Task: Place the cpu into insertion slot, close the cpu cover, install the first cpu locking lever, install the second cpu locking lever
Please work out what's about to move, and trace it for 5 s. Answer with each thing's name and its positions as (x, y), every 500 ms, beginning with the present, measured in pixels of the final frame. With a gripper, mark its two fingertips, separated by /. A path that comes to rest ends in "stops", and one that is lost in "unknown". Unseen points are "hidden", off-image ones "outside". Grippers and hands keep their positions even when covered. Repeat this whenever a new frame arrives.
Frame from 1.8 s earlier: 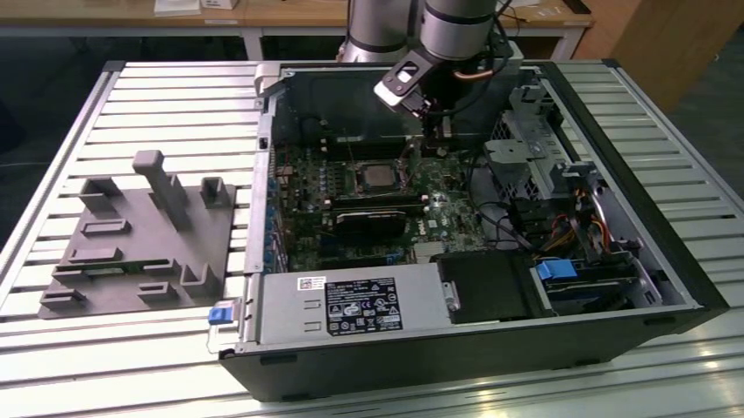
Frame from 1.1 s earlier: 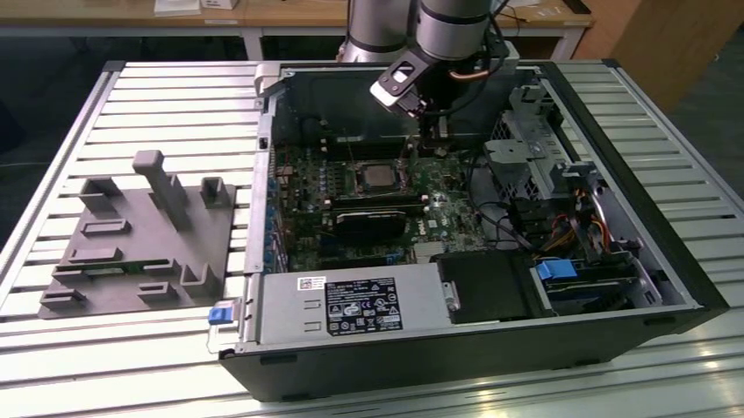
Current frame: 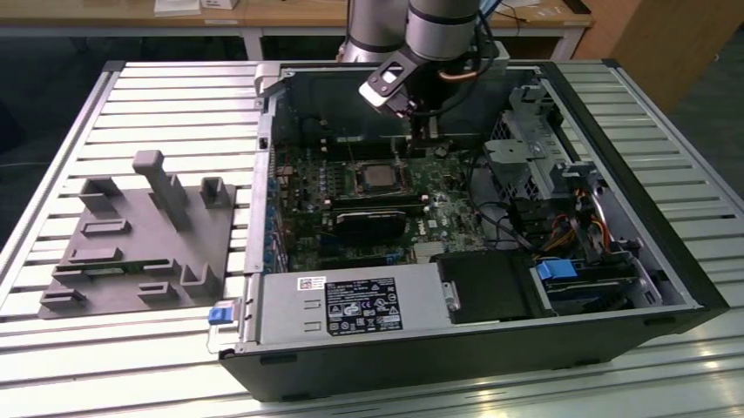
first metal cpu locking lever: (401, 171) (389, 185) (385, 190) stops
gripper: (416, 162)/(416, 162) (415, 162)/(415, 162) (413, 163)/(413, 162) (408, 163)/(408, 163) (399, 164)/(399, 164) (395, 164)/(395, 164) (392, 164)/(392, 164) (388, 165)/(388, 164) (384, 165)/(383, 165) stops

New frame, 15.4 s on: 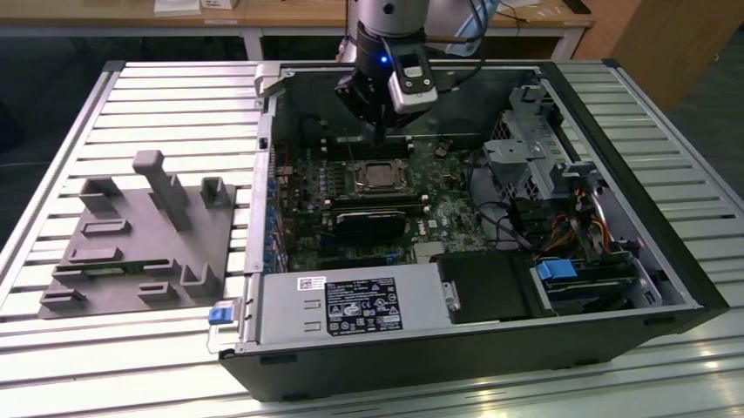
gripper: (380, 150)/(379, 150) (380, 150)/(379, 150) (379, 150)/(379, 150) (373, 150)/(372, 150) (371, 150)/(371, 150) (368, 149)/(368, 149) (362, 150)/(362, 150) (361, 150)/(361, 150) (355, 148)/(355, 148) (348, 148)/(347, 148) (344, 149)/(344, 149)

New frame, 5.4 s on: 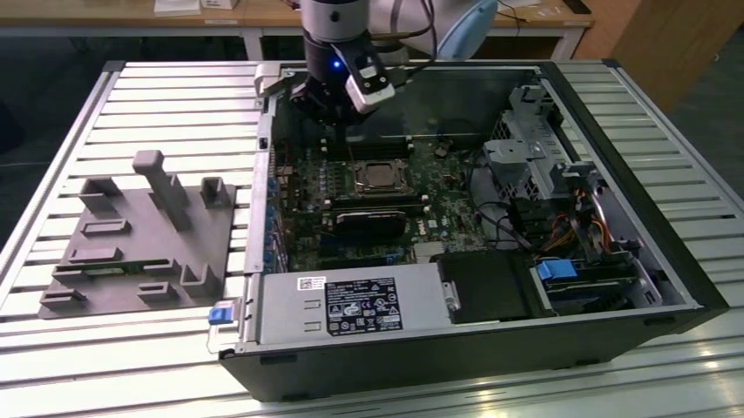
second metal cpu locking lever: (350, 150) (351, 149) (352, 149) (353, 149) (357, 149) (373, 153) stops
gripper: (342, 148)/(341, 148) (340, 147)/(340, 147) (339, 145)/(339, 145) (342, 144)/(342, 144) (352, 144)/(352, 144) (365, 144)/(365, 144) (368, 143)/(368, 143) stops

